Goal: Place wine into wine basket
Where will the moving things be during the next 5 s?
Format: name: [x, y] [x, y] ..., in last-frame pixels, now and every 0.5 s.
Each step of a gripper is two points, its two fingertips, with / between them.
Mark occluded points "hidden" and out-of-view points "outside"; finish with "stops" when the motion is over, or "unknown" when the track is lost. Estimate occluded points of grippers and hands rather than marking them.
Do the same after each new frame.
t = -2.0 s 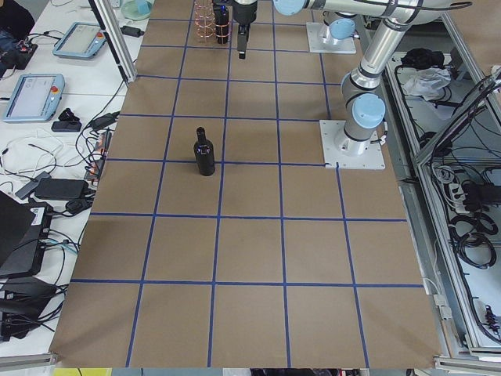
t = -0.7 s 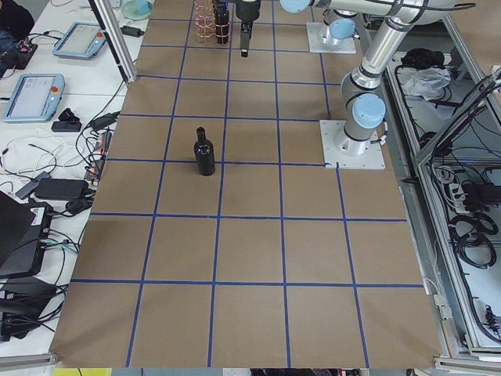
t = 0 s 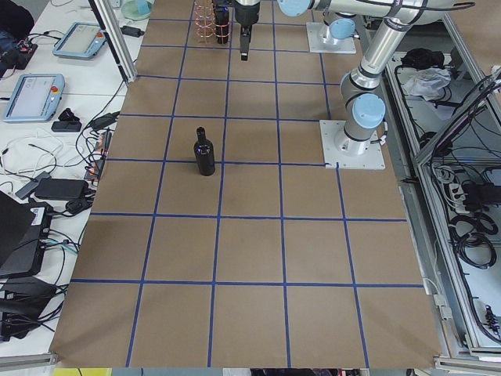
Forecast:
dark wine bottle: [204, 154] [204, 154] [204, 154] [204, 154] [204, 154] [204, 154] [204, 154] [204, 154] [207, 146] [213, 130] [218, 113]
robot's left gripper: [244, 61]/[246, 45] [235, 76]/[237, 59] [218, 105]/[221, 87] [203, 132]/[206, 113] [198, 143]/[200, 123] [199, 146]/[200, 129] [201, 146]/[202, 131] [202, 145]/[203, 134] [203, 143]/[203, 136] [205, 132]/[206, 125] [211, 104]/[212, 98]

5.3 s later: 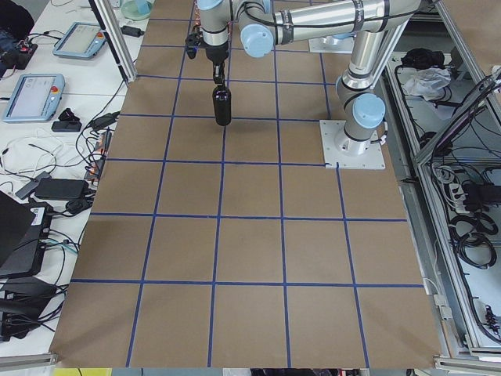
dark wine bottle: [222, 103] [239, 85] [253, 73] [259, 71] [264, 69] stops
robot's left gripper: [221, 88]/[222, 82] [241, 67]/[242, 62] [255, 56]/[256, 51] [262, 53]/[263, 48] [264, 53]/[266, 49] [264, 54]/[266, 49] [262, 55]/[265, 47] [248, 52]/[253, 37] [224, 64]/[224, 47] [217, 92]/[213, 74] [218, 102]/[214, 84]
robot's right gripper: outside outside outside outside outside outside outside outside outside [254, 23]/[253, 11] [259, 44]/[258, 31]

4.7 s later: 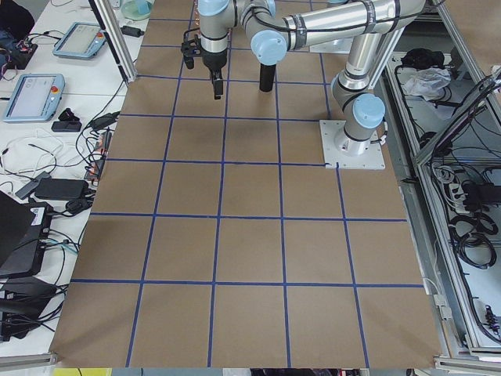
dark wine bottle: [268, 69] [268, 69] [268, 69] [268, 69] [267, 69] [265, 66] [262, 64] [260, 62] hidden hidden hidden
robot's left gripper: [218, 99]/[213, 80] [218, 105]/[214, 87] [219, 108]/[214, 90] [219, 110]/[215, 92] [220, 110]/[215, 92] [221, 111]/[216, 92] [221, 111]/[216, 92] [221, 111]/[217, 92] [221, 111]/[217, 92] [221, 108]/[217, 90] [222, 94]/[220, 76]
robot's right gripper: [257, 38]/[257, 25] [263, 50]/[262, 37] [270, 58]/[268, 45] [271, 58]/[269, 46] [270, 57]/[269, 47] [269, 55]/[269, 50] [269, 55]/[268, 51] [264, 43]/[263, 39] [259, 1]/outside outside outside

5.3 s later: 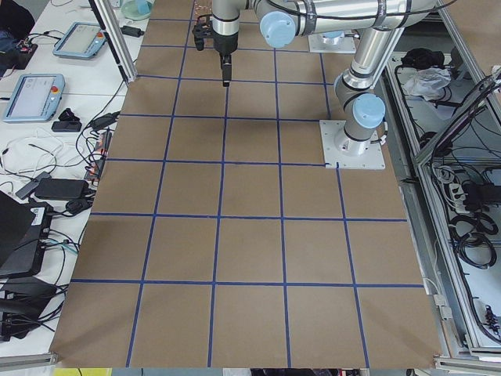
robot's left gripper: [226, 86]/[224, 69] [231, 80]/[231, 64] [233, 80]/[233, 64] [237, 81]/[236, 65] stops

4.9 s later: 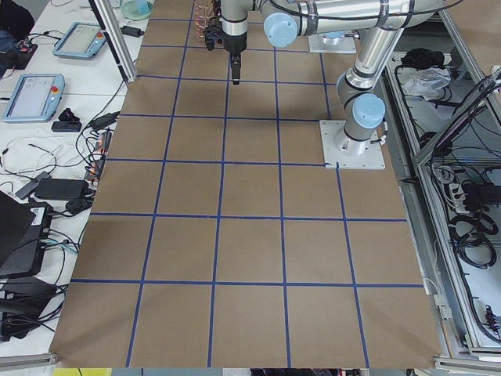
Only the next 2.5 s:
robot's left gripper: [236, 84]/[236, 68] [236, 85]/[235, 68] [238, 84]/[237, 67] [238, 79]/[238, 62] [242, 69]/[243, 53] [243, 69]/[244, 53]

